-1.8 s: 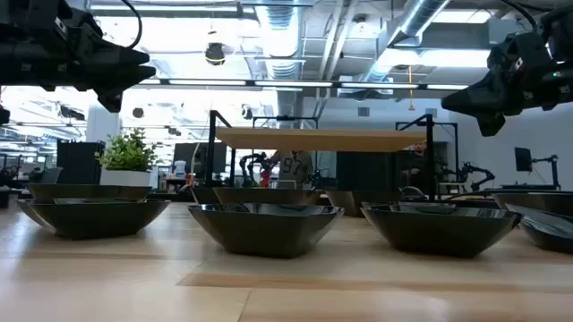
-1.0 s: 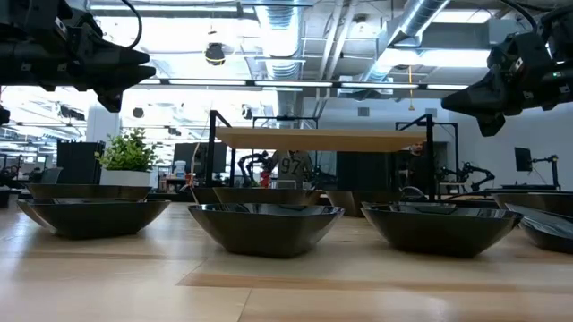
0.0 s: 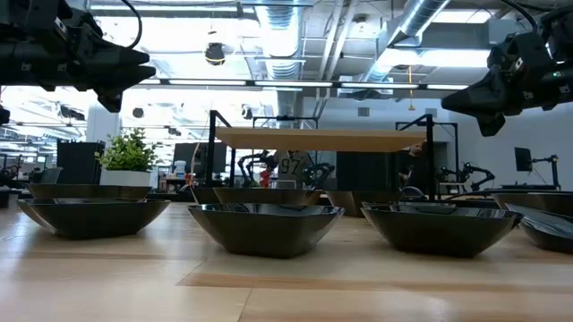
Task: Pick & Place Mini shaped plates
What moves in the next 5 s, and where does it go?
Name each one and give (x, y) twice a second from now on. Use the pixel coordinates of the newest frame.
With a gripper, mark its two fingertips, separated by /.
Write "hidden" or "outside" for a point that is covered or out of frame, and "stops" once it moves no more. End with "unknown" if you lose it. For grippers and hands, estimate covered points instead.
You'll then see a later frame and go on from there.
robot's left gripper: (154, 70)/(147, 59) (154, 70)/(147, 59) (154, 68)/(147, 57) (153, 55)/(147, 43) (153, 54)/(147, 42) (157, 65)/(151, 52) (160, 74)/(154, 62) (160, 73)/(154, 60) (160, 70)/(154, 57) stops
robot's right gripper: (442, 105)/(441, 107) (442, 105)/(441, 107) (442, 105)/(441, 107) (442, 54)/(440, 57) outside outside outside outside outside outside outside

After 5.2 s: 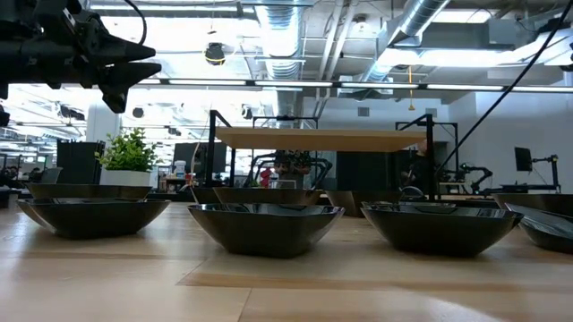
mini black plate: hidden hidden hidden hidden hidden hidden hidden hidden hidden (379, 52) (375, 71)
robot's left gripper: (160, 67)/(154, 54) (160, 66)/(154, 53) (160, 65)/(154, 53) (160, 64)/(154, 51) (160, 63)/(154, 50) (160, 62)/(154, 49) (160, 61)/(154, 48) (160, 59)/(153, 45) (160, 58)/(153, 45) (160, 57)/(153, 44) (155, 50)/(145, 36)
robot's right gripper: outside outside outside outside outside outside outside outside (382, 0)/(382, 0) (385, 54)/(385, 54) (371, 69)/(371, 69)

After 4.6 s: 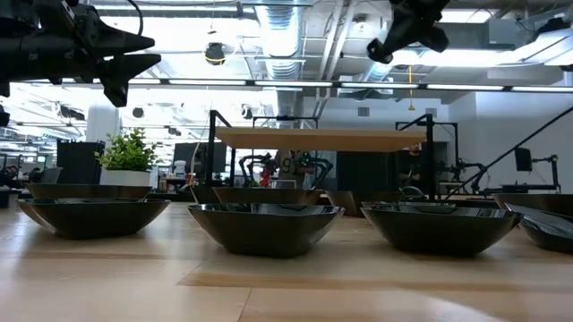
mini black plate: (379, 52) (375, 75) (370, 99) (367, 117) hidden hidden hidden hidden hidden hidden hidden
robot's left gripper: (160, 57)/(153, 44) (155, 52)/(145, 39) (162, 85)/(154, 73) (163, 81)/(155, 69) (163, 80)/(155, 67) (163, 78)/(155, 65) stops
robot's right gripper: (382, 54)/(382, 54) (365, 73)/(365, 74) (368, 104)/(368, 104) (369, 123)/(369, 123) (376, 127)/(376, 127) (376, 133)/(376, 134) (375, 134)/(378, 135) (385, 82)/(387, 84) (477, 13)/(477, 14) outside outside

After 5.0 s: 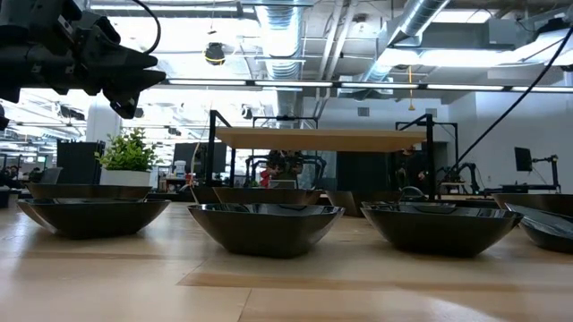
mini black plate: hidden hidden hidden hidden hidden hidden hidden hidden hidden (400, 1) (373, 47)
robot's left gripper: (164, 75)/(156, 62) (164, 72)/(156, 60) (164, 69)/(156, 56) (164, 67)/(156, 54) (164, 65)/(156, 52) (164, 64)/(156, 51) stops
robot's right gripper: outside outside outside outside outside outside outside (571, 14)/(571, 14) (429, 16)/(429, 16) outside (374, 45)/(374, 45)

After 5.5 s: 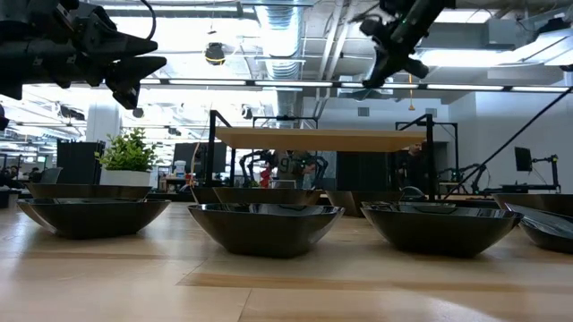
mini black plate: (373, 81) (374, 113) (375, 116) (375, 120) (376, 123) (376, 123) (374, 123) (370, 122) (373, 124) (376, 127) hidden
robot's right gripper: (370, 87)/(370, 87) (372, 117)/(372, 117) (377, 124)/(377, 124) (371, 125)/(371, 125) (373, 126)/(373, 126) (373, 126)/(373, 126) (374, 126)/(374, 126) (371, 125)/(371, 125) (372, 133)/(372, 133) stops

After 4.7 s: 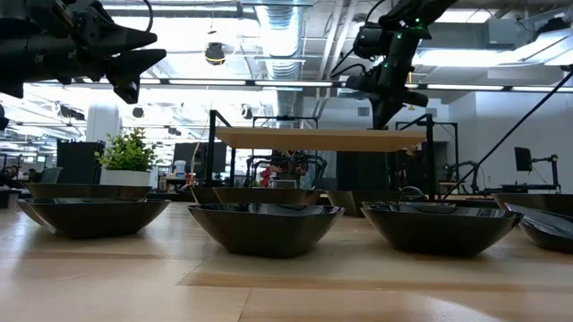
robot's right gripper: (372, 131)/(373, 132) (375, 124)/(380, 125) (436, 60)/(442, 64) outside outside outside outside outside outside outside outside

